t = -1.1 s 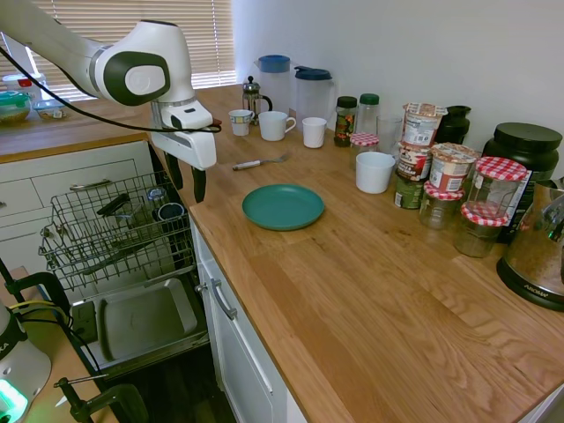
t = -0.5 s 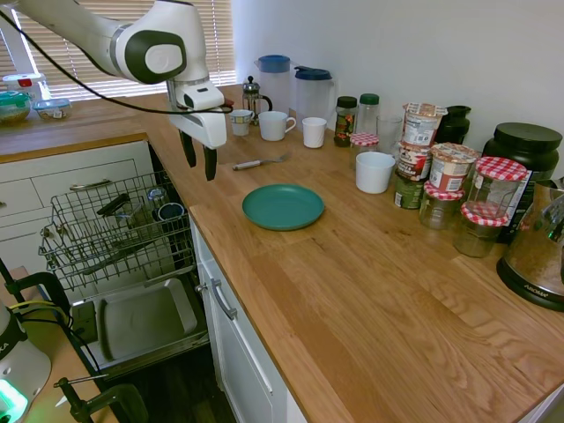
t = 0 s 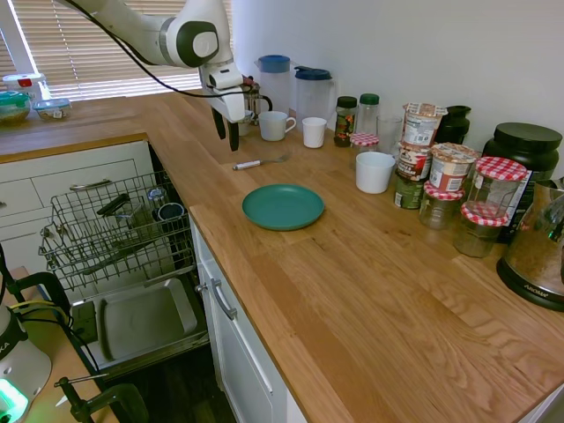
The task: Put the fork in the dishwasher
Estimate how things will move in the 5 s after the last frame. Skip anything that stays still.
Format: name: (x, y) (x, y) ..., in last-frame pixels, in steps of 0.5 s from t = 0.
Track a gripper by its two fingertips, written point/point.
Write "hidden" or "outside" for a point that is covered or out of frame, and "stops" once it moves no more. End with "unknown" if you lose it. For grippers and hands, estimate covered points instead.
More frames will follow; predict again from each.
white-handled metal fork: (261, 162) (261, 162) (261, 162) (261, 162) (261, 162) (261, 163) (261, 163) (248, 152) (212, 146) (183, 145) (149, 157)
gripper: (236, 148)/(225, 138) (257, 152)/(250, 142) (266, 164)/(260, 153) (266, 166)/(260, 156) (266, 169)/(260, 159) (263, 166)/(260, 160) (262, 163)/(261, 161) (256, 153)/(256, 152) (218, 143)/(218, 142) (192, 144)/(192, 144) (156, 159)/(156, 158)

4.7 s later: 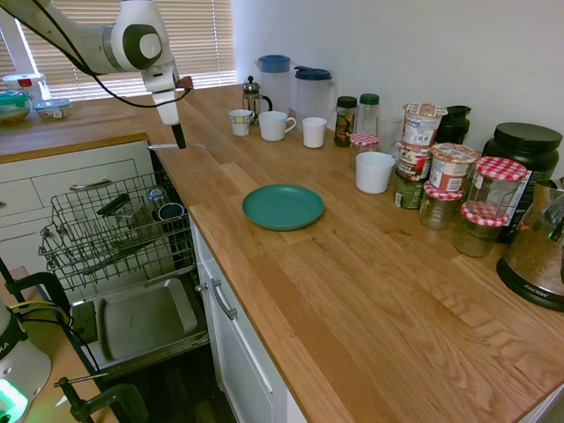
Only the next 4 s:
white-handled metal fork: (178, 145) (123, 167) (116, 187) (112, 207) (112, 225) (118, 240) (119, 249) stops
gripper: (181, 146)/(181, 145) (131, 165)/(130, 165) (109, 194)/(109, 193) (112, 214)/(112, 213) (109, 226)/(109, 225) (116, 240)/(116, 239) (118, 243)/(118, 243) (118, 243)/(118, 239) (105, 224)/(107, 214)

